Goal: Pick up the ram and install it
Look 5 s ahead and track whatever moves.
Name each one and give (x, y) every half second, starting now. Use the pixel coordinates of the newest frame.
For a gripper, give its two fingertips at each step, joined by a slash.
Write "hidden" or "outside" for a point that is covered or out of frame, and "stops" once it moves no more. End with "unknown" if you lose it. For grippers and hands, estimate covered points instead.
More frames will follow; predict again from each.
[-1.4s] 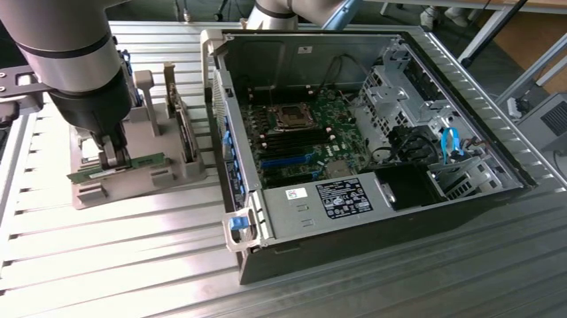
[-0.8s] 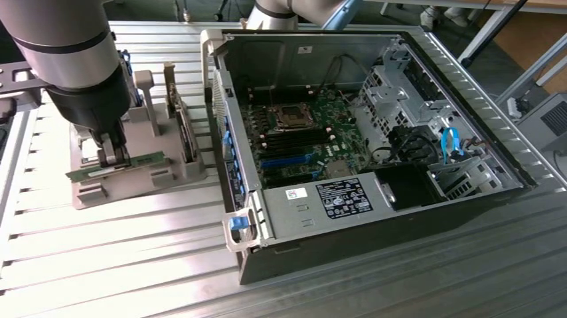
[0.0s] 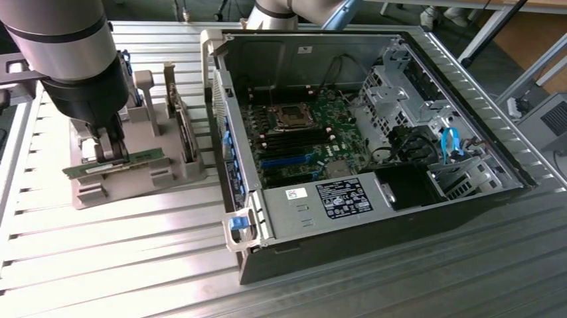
green RAM stick: (113, 163) (113, 162) (112, 161) (111, 160) (110, 158) (110, 157) (109, 156) (108, 155) stops
gripper: (120, 158)/(120, 159) (119, 156)/(120, 157) (119, 155)/(119, 156) (118, 154)/(118, 155) (118, 153)/(118, 154) (117, 151)/(117, 152) (116, 150)/(117, 151) stops

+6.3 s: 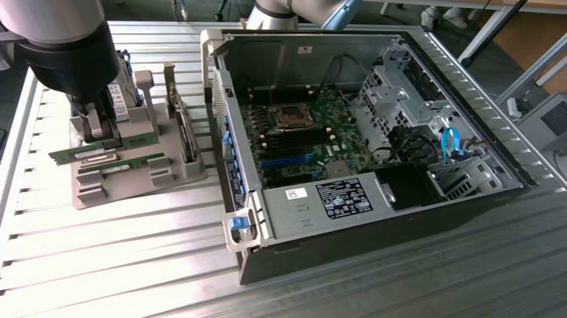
green RAM stick: (105, 148) (103, 147) (102, 145) (101, 143) (100, 141) (99, 139) (97, 136) (95, 133) (94, 131) stops
gripper: (113, 142)/(113, 143) (112, 140)/(112, 141) (111, 139)/(111, 139) (110, 137)/(111, 138) (110, 135)/(110, 136) (108, 132)/(108, 133) (107, 129)/(107, 130) (106, 126)/(106, 127) (105, 124)/(105, 125) (103, 121)/(103, 122) (102, 119)/(102, 120)

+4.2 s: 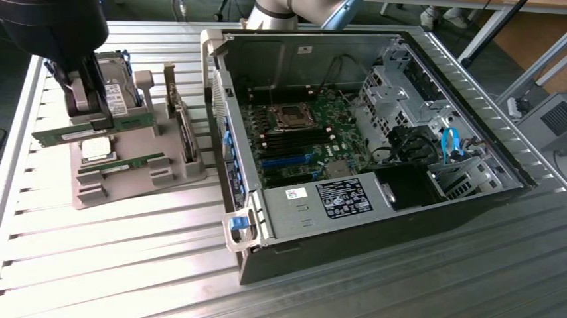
green RAM stick: (94, 130) (93, 128) (92, 127) (92, 125) (91, 124) (90, 122) (89, 121) (88, 118) (87, 116) stops
gripper: (104, 123)/(104, 124) (103, 120)/(103, 121) (102, 119)/(102, 120) (102, 118)/(102, 118) (101, 116)/(101, 117) (100, 115)/(101, 116) (99, 112)/(99, 113) (98, 110)/(98, 111) (98, 109)/(98, 109) stops

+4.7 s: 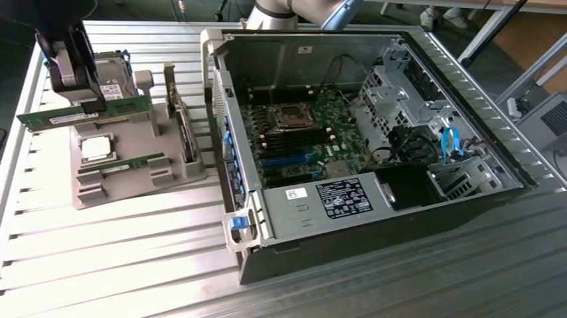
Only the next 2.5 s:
green RAM stick: (85, 114) (83, 111) (81, 109) (80, 107) (79, 105) (78, 102)
gripper: (96, 106)/(96, 107) (95, 104)/(95, 105) (94, 101)/(94, 102) (93, 99)/(93, 99) (92, 96)/(92, 97) (91, 94)/(91, 95)

